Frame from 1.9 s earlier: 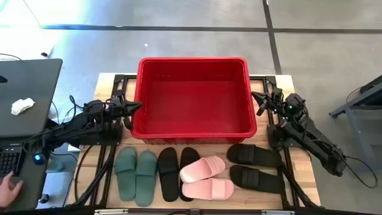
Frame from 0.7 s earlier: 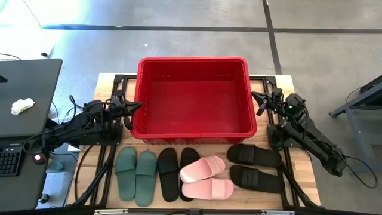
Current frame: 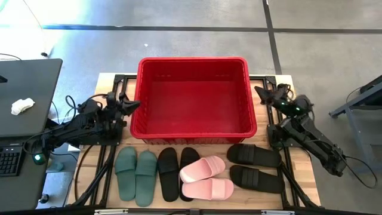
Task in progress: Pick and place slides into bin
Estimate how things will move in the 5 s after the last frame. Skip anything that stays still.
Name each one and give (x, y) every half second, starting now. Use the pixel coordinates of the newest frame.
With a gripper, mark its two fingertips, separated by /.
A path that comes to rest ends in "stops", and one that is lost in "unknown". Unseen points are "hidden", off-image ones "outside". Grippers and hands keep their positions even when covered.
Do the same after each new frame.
left gripper: (140, 102)/(140, 104) (103, 111)/(101, 113) (111, 107)/(109, 110) (154, 134)/(152, 136) (174, 136)/(172, 137) (176, 137)/(174, 138) (176, 139)/(174, 141) (176, 142)/(174, 144) (177, 143)/(176, 145) stops
right gripper: (254, 88)/(255, 87) (290, 105)/(290, 103) (291, 109)/(291, 106) (277, 99)/(277, 96) (260, 73)/(261, 70) (245, 141)/(243, 138) (259, 170)/(256, 165) (264, 183)/(263, 172) (262, 184)/(262, 171) (259, 184)/(260, 171) (255, 183)/(257, 171)

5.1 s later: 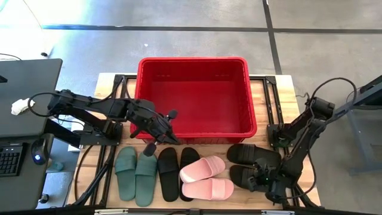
black slide with ribbed strap: (257, 180) (257, 178) (257, 173) (254, 132) (246, 104) (234, 92) (233, 93) (230, 95) (226, 96) (225, 95) (212, 91)
left gripper: (181, 143)/(179, 145) (181, 144)/(180, 146) (183, 144)/(181, 146) (189, 124)/(187, 129) (192, 93)/(189, 102) (201, 89)/(199, 98) (201, 90)/(200, 99) (202, 89)/(201, 98) (202, 90)/(201, 95) (200, 90)/(199, 92) (189, 82)/(188, 85)
right gripper: (254, 183)/(257, 171) (255, 180)/(256, 172) (256, 176)/(256, 172) (257, 144)/(258, 140) (246, 116)/(249, 113) (233, 105)/(236, 102) (231, 105)/(234, 102) (228, 106)/(231, 103) (224, 107)/(227, 105) (220, 110)/(228, 100) (220, 111)/(225, 100)

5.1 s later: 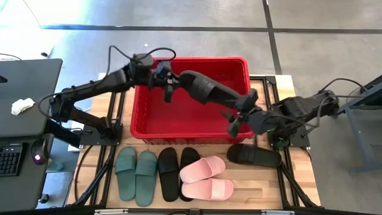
black slide with ribbed strap: (211, 90) (188, 88) (178, 89) (174, 91) (171, 93) (175, 95) (178, 99) (178, 99) (175, 97) stops
left gripper: (187, 81)/(187, 84) (175, 76)/(173, 77) (172, 75)/(170, 76) (170, 76)/(168, 77) (168, 78)/(165, 79) (170, 79)/(168, 81) (172, 81)/(170, 82) (173, 82)/(170, 83) (175, 80)/(169, 83) (177, 74)/(165, 78) (175, 73)/(163, 77)
right gripper: (220, 111)/(225, 100) (229, 108)/(234, 98) (230, 108)/(233, 98) (221, 106)/(224, 97) (210, 101)/(212, 94) (211, 86)/(211, 78) (215, 72)/(212, 62) (218, 71)/(215, 61) (217, 73)/(214, 62) (215, 75)/(213, 65) (213, 78)/(212, 69)

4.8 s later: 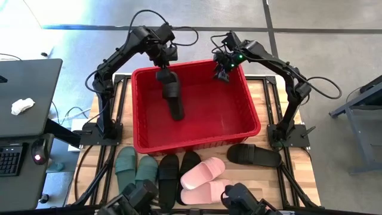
left gripper: (174, 69)/(162, 73) (178, 79)/(166, 81) (182, 89)/(169, 89) (183, 94)/(170, 96) (182, 99)/(169, 100) (182, 101)/(169, 102) (182, 101)/(169, 102) (182, 102)/(169, 103) (181, 106)/(168, 106) (180, 108)/(167, 107) (181, 111)/(168, 109)

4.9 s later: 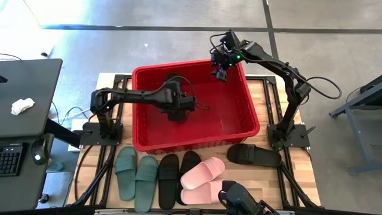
black slide with ribbed strap: (175, 97) (175, 97) (175, 97) (173, 100) (170, 107) (165, 111) (161, 115) stops
left gripper: (181, 111)/(168, 109) (181, 110)/(171, 109) (180, 110)/(173, 109) (178, 109)/(172, 108) (174, 111)/(169, 110) (170, 116)/(165, 115) (167, 121)/(161, 119) (168, 120)/(161, 119) (169, 120)/(160, 119) stops

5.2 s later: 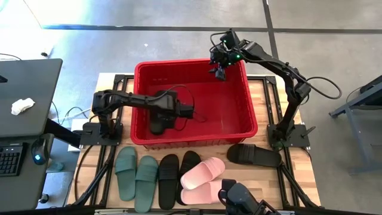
black slide with ribbed strap: (254, 155) (254, 155) (254, 155) (254, 155) (254, 155) (254, 155) (254, 155) (253, 159) (252, 142) (252, 124) (251, 110)
left gripper: (171, 118)/(159, 116) (177, 106)/(165, 104) (181, 102)/(169, 98) (183, 115)/(173, 109) (184, 114)/(174, 109) (184, 114)/(174, 109) (184, 114)/(174, 109) (184, 114)/(174, 109) (185, 115)/(176, 115) (185, 116)/(178, 121) (186, 117)/(180, 126)
right gripper: (208, 72)/(209, 63) (213, 71)/(215, 63) (234, 103)/(233, 95) (263, 130)/(259, 123) (263, 158)/(258, 150) (259, 162)/(258, 149) (255, 162)/(257, 150) (251, 161)/(254, 153) (251, 145)/(254, 139) (252, 129)/(255, 124) (252, 116)/(255, 113)

